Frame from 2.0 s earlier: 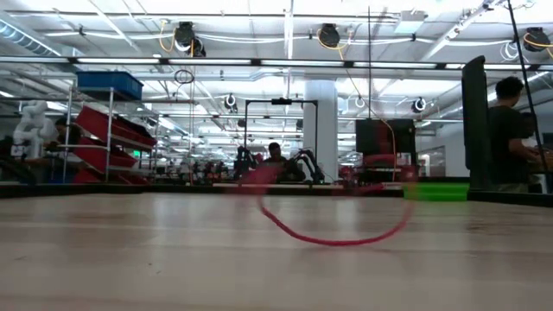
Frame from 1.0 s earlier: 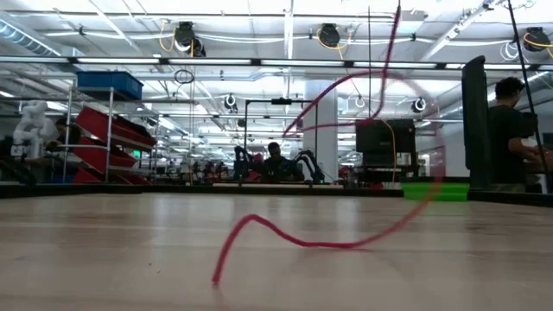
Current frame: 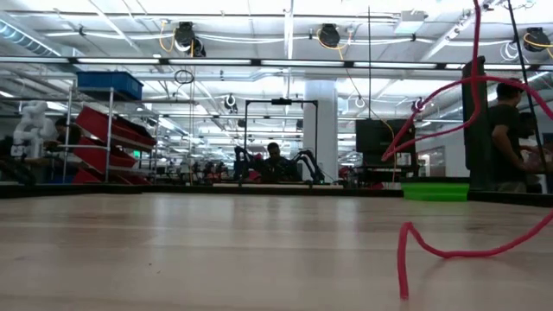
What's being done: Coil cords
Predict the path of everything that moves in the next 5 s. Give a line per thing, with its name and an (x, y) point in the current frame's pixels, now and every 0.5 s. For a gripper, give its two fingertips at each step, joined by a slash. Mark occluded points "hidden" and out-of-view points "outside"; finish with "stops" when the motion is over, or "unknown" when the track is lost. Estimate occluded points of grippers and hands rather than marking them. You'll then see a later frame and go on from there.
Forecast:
red cord: (471, 147) (456, 125) (367, 125) (348, 123) (328, 121) (314, 138) (229, 154) (248, 144) (270, 129) (257, 127) (258, 131)

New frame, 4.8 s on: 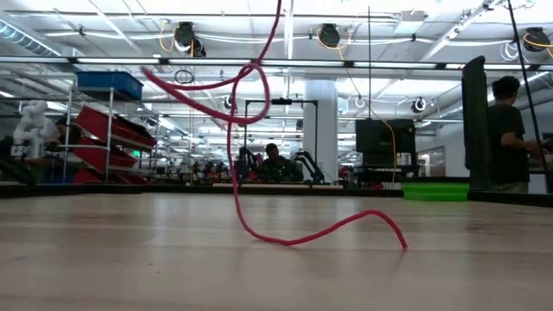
red cord: (256, 130) (255, 131) (256, 120) (273, 99) (288, 102) (292, 115) (293, 118) (302, 134) (302, 145) (292, 145) (294, 145)
robot's left gripper: outside outside outside outside outside outside outside outside outside (270, 7)/outside (303, 28)/(339, 15)

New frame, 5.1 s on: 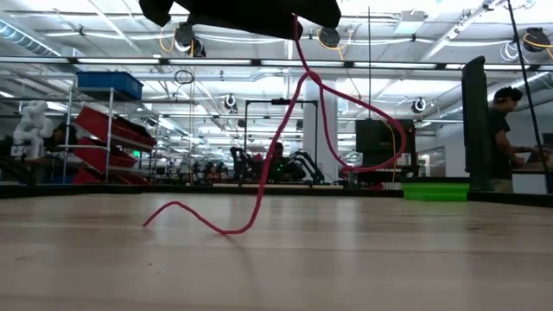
red cord: (294, 145) (304, 144) (333, 136) (363, 128) (396, 105) (430, 69) (440, 64) (440, 67) (482, 59) (424, 29) hidden
robot's left gripper: (302, 26)/(338, 13) (303, 19)/(320, 13) (307, 25)/(308, 25) (326, 36)/(326, 35) outside outside outside outside outside outside outside

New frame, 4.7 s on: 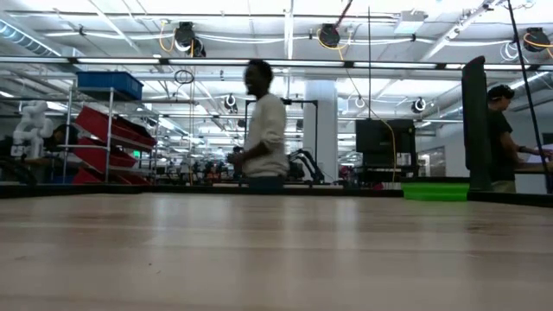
red cord: (343, 14) hidden hidden hidden hidden hidden hidden hidden hidden (314, 10) hidden

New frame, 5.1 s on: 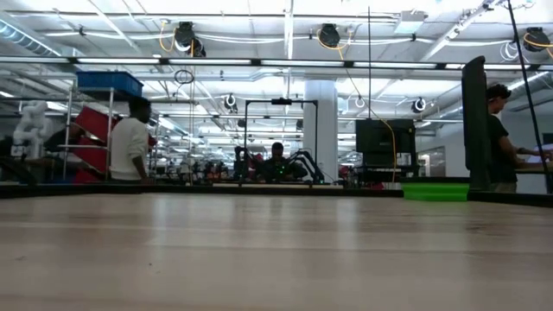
red cord: hidden (436, 10) (368, 33) (397, 27) (426, 22) (449, 15) (392, 54) hidden hidden hidden hidden

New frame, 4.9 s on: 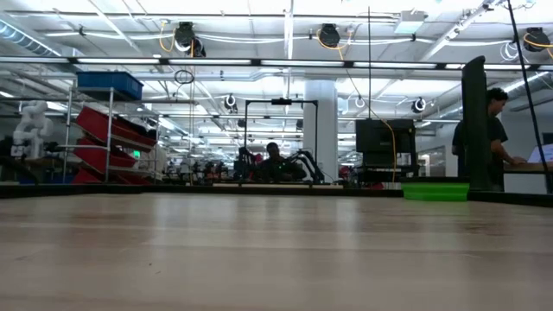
red cord: hidden hidden (239, 91) (244, 69) (145, 62) hidden hidden hidden hidden hidden hidden
robot's right gripper: outside outside (156, 46)/(156, 46) (287, 90)/(286, 90) outside outside outside outside outside outside outside

